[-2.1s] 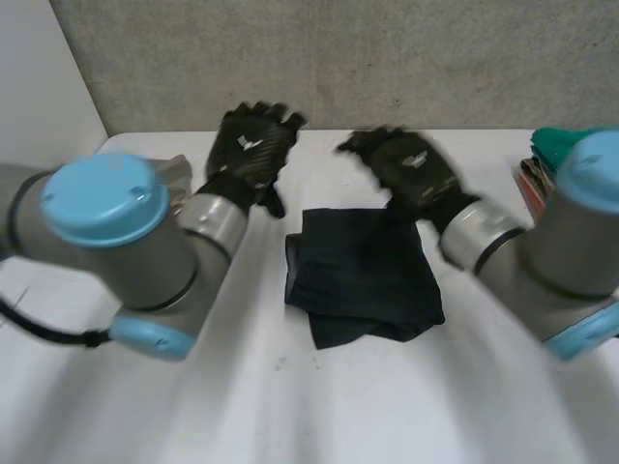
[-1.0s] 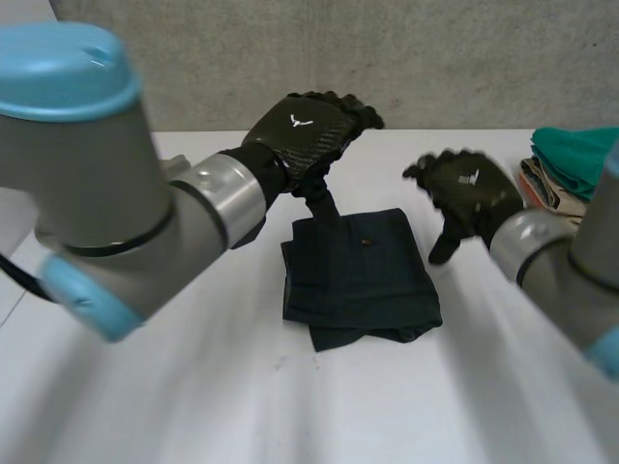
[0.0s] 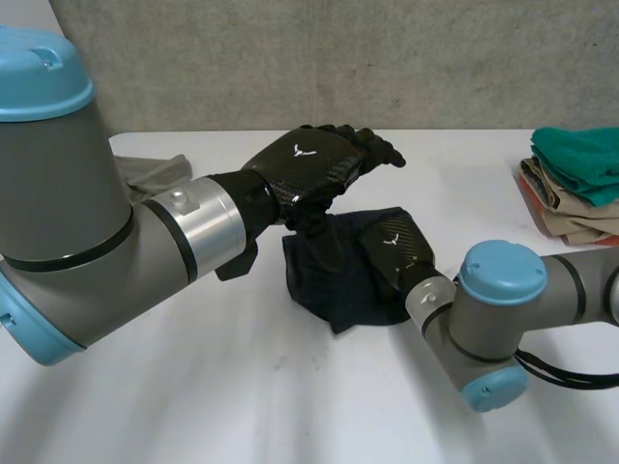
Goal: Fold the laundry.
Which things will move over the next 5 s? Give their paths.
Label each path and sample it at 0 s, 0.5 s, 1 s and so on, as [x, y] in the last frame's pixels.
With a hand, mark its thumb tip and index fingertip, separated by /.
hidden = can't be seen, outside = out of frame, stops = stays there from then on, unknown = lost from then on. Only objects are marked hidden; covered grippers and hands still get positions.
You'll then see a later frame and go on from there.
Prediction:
dark folded shorts: [352, 269] [455, 181] [558, 93] [585, 112] [589, 146] [595, 154] [602, 157] stops
grey towel: [114, 205] [114, 205] [114, 205] [114, 205] [114, 205] [114, 205] [114, 205] [114, 205] [122, 204] [143, 201] [296, 291]
left robot hand: [339, 268]/[402, 163] [330, 263]/[393, 159] [321, 258]/[383, 155] [323, 264]/[385, 161] [327, 271]/[389, 169] [328, 272]/[390, 169] [328, 271]/[390, 167] [231, 220]/[275, 125] [118, 187]/[137, 129] [164, 166]/[178, 143] [241, 260]/[291, 180]
right robot hand: [383, 286]/[366, 249] outside outside outside outside outside outside outside [427, 250]/[386, 162] [470, 267]/[432, 181] [471, 285]/[431, 202]

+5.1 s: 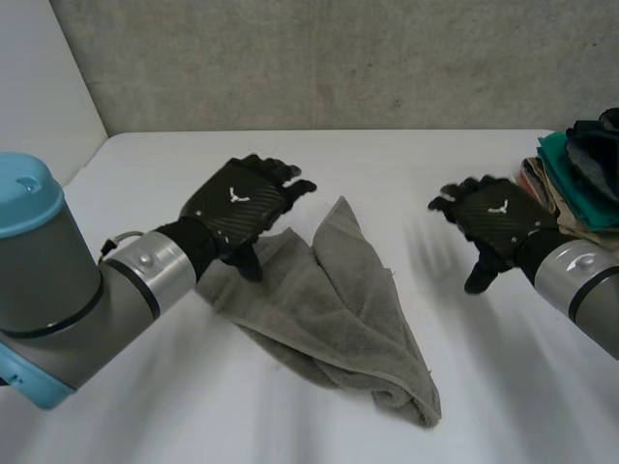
grey towel: [327, 309] [327, 309] [318, 305] [296, 287] [272, 266] [271, 248] [310, 233] [302, 151] [320, 202] [333, 233] [335, 235]
left robot hand: [256, 278]/[313, 188] [252, 338]/[292, 271] [236, 273]/[261, 230] [200, 225]/[219, 188] [160, 190]/[175, 154] [132, 183]/[146, 149] [164, 183]/[177, 155] [165, 130]/[175, 103] [181, 212]/[193, 182] [185, 239]/[198, 207] [186, 245]/[199, 214]
right robot hand: [471, 289]/[430, 206] [463, 331]/[415, 252] [460, 292]/[405, 220] [436, 286]/[392, 227] [407, 294]/[377, 247] [428, 271]/[409, 239] [466, 185]/[450, 161] [440, 143]/[425, 114] [444, 249]/[419, 183] [477, 273]/[429, 203] [450, 281]/[398, 234]

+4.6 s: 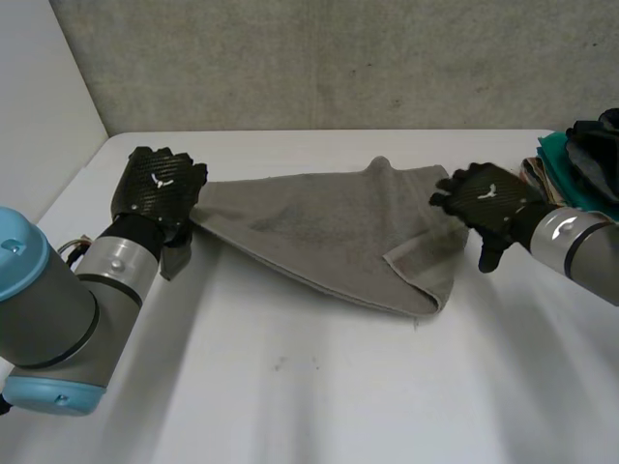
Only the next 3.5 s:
grey towel: [334, 232] [335, 235] [329, 231] [329, 235] [337, 260] [345, 283] [347, 280] [344, 269]
left robot hand: [184, 237]/[196, 205] [187, 246]/[200, 216] [180, 248]/[193, 218] [179, 294]/[193, 265] [150, 352]/[169, 321] [152, 314]/[169, 286] [174, 260]/[194, 213] [184, 244]/[212, 168]
right robot hand: [486, 269]/[432, 201] [441, 284]/[390, 242] [441, 260]/[411, 239] [486, 267]/[470, 247] [540, 301]/[522, 276] [543, 287]/[523, 262] [523, 259]/[503, 214] [513, 252]/[491, 177]

